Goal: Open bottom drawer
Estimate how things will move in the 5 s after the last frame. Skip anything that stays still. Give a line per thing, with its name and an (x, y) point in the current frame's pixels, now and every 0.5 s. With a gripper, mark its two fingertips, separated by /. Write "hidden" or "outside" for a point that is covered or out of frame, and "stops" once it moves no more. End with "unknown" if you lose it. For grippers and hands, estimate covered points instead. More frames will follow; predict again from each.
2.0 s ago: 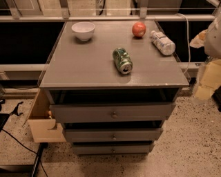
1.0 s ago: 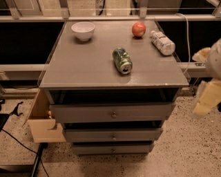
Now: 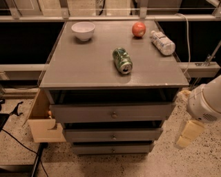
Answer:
robot gripper with yellow fingers: (177, 95)/(177, 147) (175, 100)/(175, 151) (172, 111)/(171, 160) (168, 123)/(166, 170) (164, 131)/(162, 175) (159, 136)/(158, 176) (153, 142)/(153, 176) (149, 146)/(150, 176) (149, 147)/(150, 176) (147, 147)/(147, 176) (145, 147)/(146, 176)

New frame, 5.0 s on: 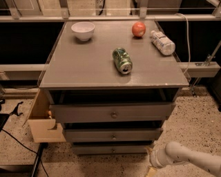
robot gripper with yellow fingers: (145, 147)/(146, 176) (143, 147)/(145, 176) (140, 145)/(142, 176) (139, 143)/(140, 173) (140, 141)/(138, 169) (141, 141)/(138, 168) (141, 141)/(138, 167) (141, 141)/(138, 167) (140, 142)/(137, 169) (139, 143)/(137, 170) (137, 144)/(136, 172)

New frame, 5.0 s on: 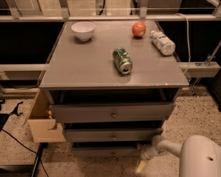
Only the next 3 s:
gray drawer with knob: (113, 150) (113, 150) (113, 151) (113, 153) (113, 155) (113, 156) (113, 159)
robot gripper with yellow fingers: (137, 144)/(136, 172) (137, 144)/(136, 173) (136, 145)/(137, 174) (137, 148)/(138, 176) (139, 152)/(141, 176) (140, 155)/(143, 176) (142, 159)/(146, 176)

